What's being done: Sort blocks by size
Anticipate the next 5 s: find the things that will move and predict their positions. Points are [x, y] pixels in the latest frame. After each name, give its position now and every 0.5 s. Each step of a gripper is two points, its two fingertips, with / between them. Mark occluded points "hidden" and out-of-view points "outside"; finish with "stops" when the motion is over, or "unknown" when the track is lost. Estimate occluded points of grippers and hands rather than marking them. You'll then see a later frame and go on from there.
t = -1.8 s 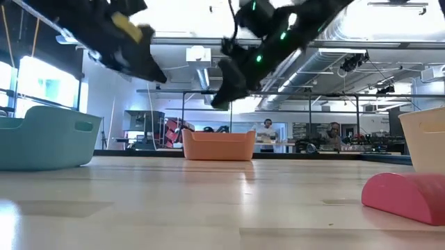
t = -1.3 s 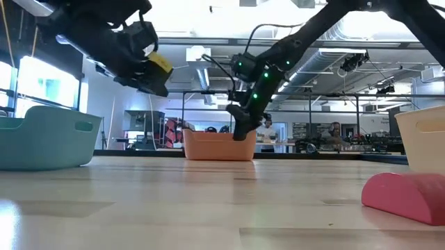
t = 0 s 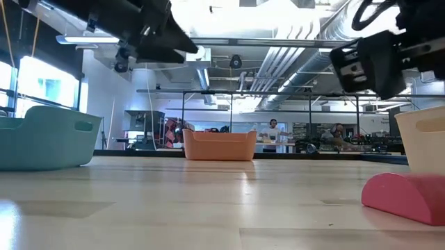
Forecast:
red half-round block: [410, 198] [330, 183] [250, 169] [234, 166] [233, 166] [229, 165] hidden hidden hidden hidden hidden
robot's left gripper: [184, 60]/[196, 51] [196, 52]/[206, 41] [197, 60]/[206, 51] [197, 63]/[206, 54] [196, 67]/[205, 60] [166, 46]/[176, 43] [147, 34]/[157, 31] [144, 34]/[153, 30] [136, 27]/[144, 18] [131, 23]/[137, 12] [146, 33]/[155, 26]
robot's right gripper: outside/[377, 96] [388, 201]/[321, 183] [248, 149]/[243, 148] [242, 145]/[222, 139] [241, 175]/[220, 170] [215, 158]/[215, 158] [228, 129]/[233, 129] [226, 116]/[236, 117] [217, 68]/[216, 73] [303, 1]/[287, 29] [368, 3]/[344, 29]

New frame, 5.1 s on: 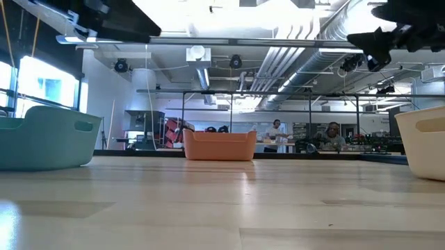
robot's left gripper: [150, 37]/[159, 30] [195, 41]/[201, 30] [200, 56]/[204, 48] [145, 54]/[144, 44] [134, 64]/[132, 54] [132, 64]/[129, 55] [120, 67]/[115, 58] [119, 62]/[112, 53] [119, 65]/[114, 56] [120, 68]/[115, 58] [121, 73]/[117, 65]
robot's right gripper: [370, 14]/[348, 37] [382, 30]/[358, 49] [379, 46]/[358, 64] [378, 62]/[358, 76] [389, 21]/[363, 39] [380, 28]/[355, 44] [374, 48]/[352, 62] [371, 65]/[349, 79] [384, 37]/[358, 53] [403, 32]/[368, 45] [370, 50]/[350, 63]

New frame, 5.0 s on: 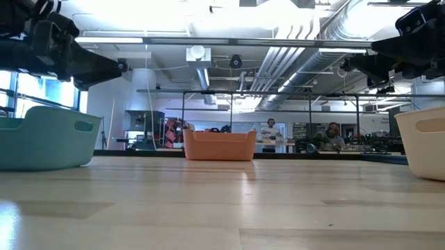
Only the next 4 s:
robot's left gripper: [121, 73]/[117, 65] [122, 75]/[117, 71] [118, 62]/[111, 51] [113, 60]/[101, 48] stops

